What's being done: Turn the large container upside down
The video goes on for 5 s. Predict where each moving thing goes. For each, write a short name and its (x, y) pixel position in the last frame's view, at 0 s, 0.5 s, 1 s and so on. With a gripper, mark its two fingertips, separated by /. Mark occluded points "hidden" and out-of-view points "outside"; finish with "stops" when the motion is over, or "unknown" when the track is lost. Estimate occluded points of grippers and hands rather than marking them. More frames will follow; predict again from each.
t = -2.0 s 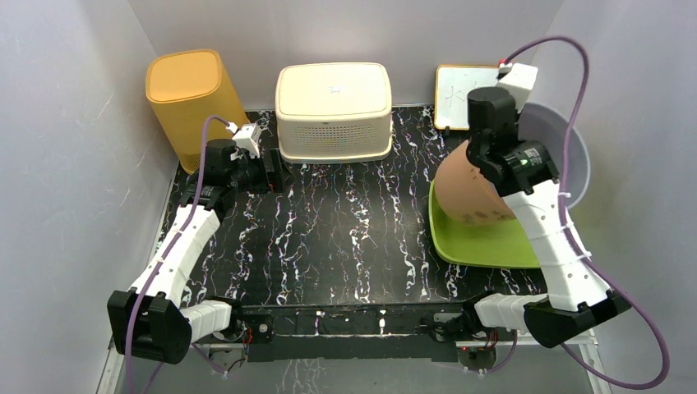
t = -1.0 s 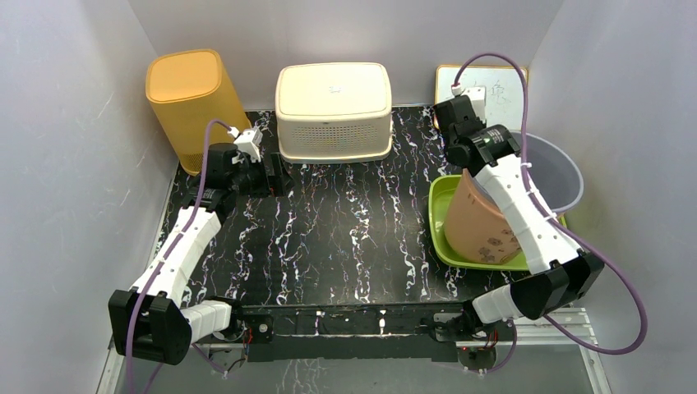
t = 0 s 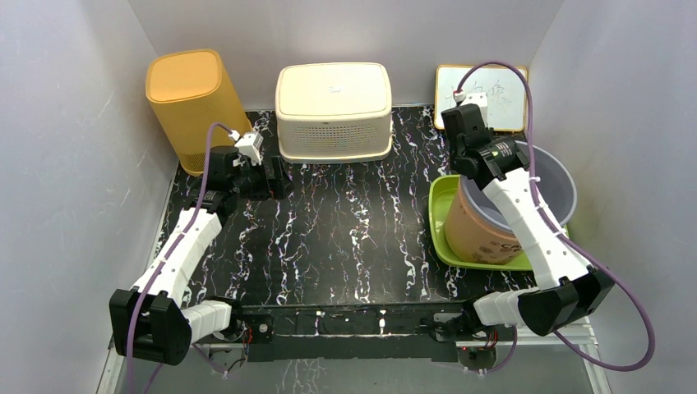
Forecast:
large grey bucket: (513, 202) (508, 187) (497, 171) (516, 169) (569, 123) (489, 94) (394, 110) (336, 144) (279, 178) (226, 217) (233, 218)
orange printed bucket: (494, 214) (486, 198) (476, 181) stops
green plastic tray: (499, 222) (498, 221) (473, 212) stops
robot's left gripper: (267, 187)/(295, 186) (266, 186)/(294, 185) (265, 186)/(294, 186) (266, 187)/(294, 187) (266, 188)/(294, 187) (246, 145)/(279, 144) (207, 120)/(246, 118) (206, 118)/(245, 114) (200, 114)/(239, 111) stops
robot's right gripper: (463, 159)/(473, 158) (471, 146)/(475, 146) (484, 131)/(488, 131) (488, 131)/(492, 132) (567, 98)/(572, 100) (494, 76)/(498, 76) (405, 89)/(408, 89) (296, 156)/(298, 154) (286, 167)/(287, 166) (252, 189)/(253, 189) (279, 192)/(279, 193)

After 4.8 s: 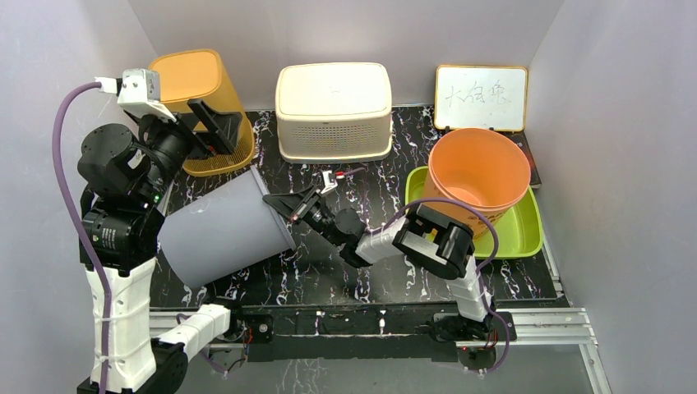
large grey bucket: (225, 226) (248, 201) (245, 203) (245, 207) (231, 214) (203, 220) (185, 223) stops
robot's left gripper: (198, 114)/(239, 112) (200, 113)/(241, 110) (207, 118)/(247, 116) (206, 120)/(246, 119) (210, 126)/(249, 124) (210, 126)/(250, 124) (217, 133)/(255, 132) (220, 132)/(258, 131) (234, 145)/(269, 144) (240, 155)/(274, 154) (242, 158)/(276, 157)
robot's right gripper: (265, 195)/(265, 195) (309, 187)/(309, 188) (309, 205)/(310, 207) (300, 213)/(305, 218) (291, 212)/(303, 213) (255, 228)/(268, 225) (241, 240)/(252, 236) (270, 210)/(290, 200) (361, 122)/(392, 119) (424, 147)/(454, 147) (428, 171)/(453, 171)

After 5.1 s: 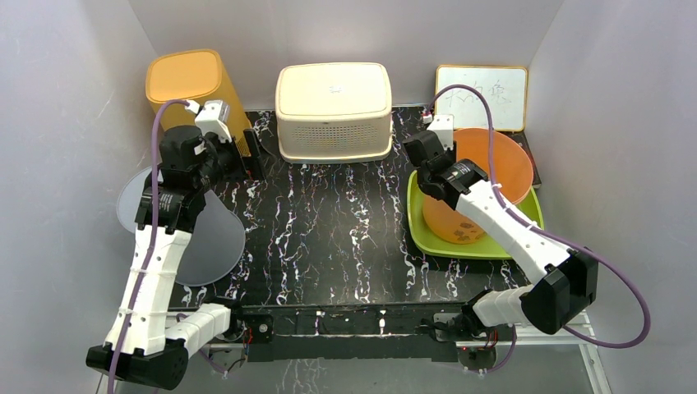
orange printed bucket: (477, 185) (489, 160) (421, 141) (332, 172) (288, 194) (304, 183) (323, 174) (333, 181) (316, 181) (289, 185) (281, 187)
robot's left gripper: (242, 158)/(275, 157) (237, 149)/(272, 148) (213, 117)/(252, 115) (205, 117)/(243, 114) (206, 120)/(245, 116) (212, 121)/(250, 118) (221, 127)/(258, 123) (227, 132)/(263, 127) (225, 124)/(262, 120) stops
robot's right gripper: (432, 171)/(445, 171) (443, 135)/(447, 135) (402, 116)/(406, 116) (329, 153)/(331, 153) (313, 173)/(314, 173) (344, 166)/(343, 167) (371, 166)/(371, 168) (374, 166)/(374, 167) (341, 167)/(341, 169) (320, 163)/(319, 165) (325, 164)/(324, 166)

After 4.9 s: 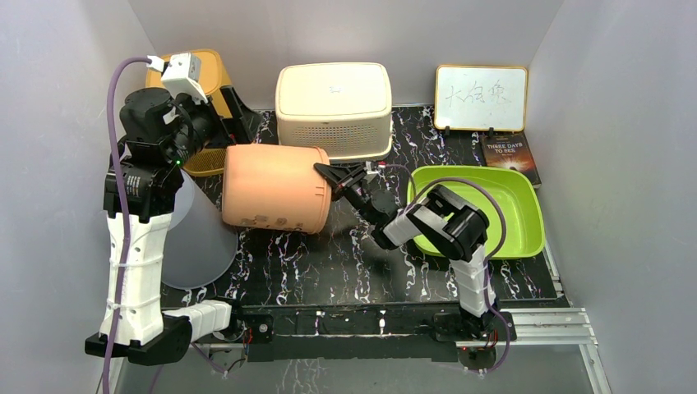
orange printed bucket: (277, 188) (306, 182) (319, 185) (325, 185) (336, 184) (327, 186) (275, 194) (259, 198) stops
green plastic tray: (475, 212) (485, 216) (489, 221) (490, 226) (490, 227) (490, 227) (490, 227) (490, 227) (490, 227) (490, 227) (486, 219)
robot's left gripper: (223, 118)/(261, 115) (226, 125)/(263, 122) (229, 127)/(265, 124) (231, 129)/(267, 126) (233, 129)/(269, 126) (236, 130)/(271, 127) (237, 128)/(272, 126) (238, 132)/(273, 130) (243, 133)/(277, 131) (243, 137)/(277, 135) (242, 140)/(275, 138)
robot's right gripper: (315, 165)/(314, 167) (361, 168)/(359, 173) (367, 173)/(365, 183) (372, 170)/(373, 178) (374, 166)/(383, 174) (370, 178)/(386, 181) (319, 184)/(334, 184) (307, 185)/(330, 181) (385, 164)/(418, 166) (417, 211)/(441, 214) (422, 221)/(425, 221)

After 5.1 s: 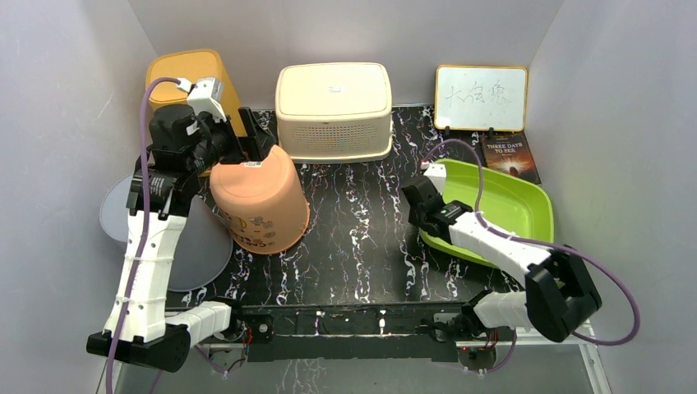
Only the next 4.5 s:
green plastic tray: (485, 216) (391, 148) (366, 157) (392, 185) (374, 193) (367, 208) stops
robot's left gripper: (240, 139)/(274, 138) (226, 125)/(263, 124) (224, 123)/(261, 122) (227, 130)/(264, 128) (232, 136)/(268, 135) (237, 139)/(272, 137) (241, 144)/(275, 143) (232, 143)/(268, 140) stops
robot's right gripper: (417, 213)/(420, 213) (377, 134)/(378, 136) (382, 143)/(381, 144) (413, 178)/(411, 180) (412, 197)/(410, 207) (428, 217)/(433, 232) (420, 184)/(439, 200) (376, 149)/(412, 151) (372, 149)/(408, 145) (372, 143)/(408, 140)

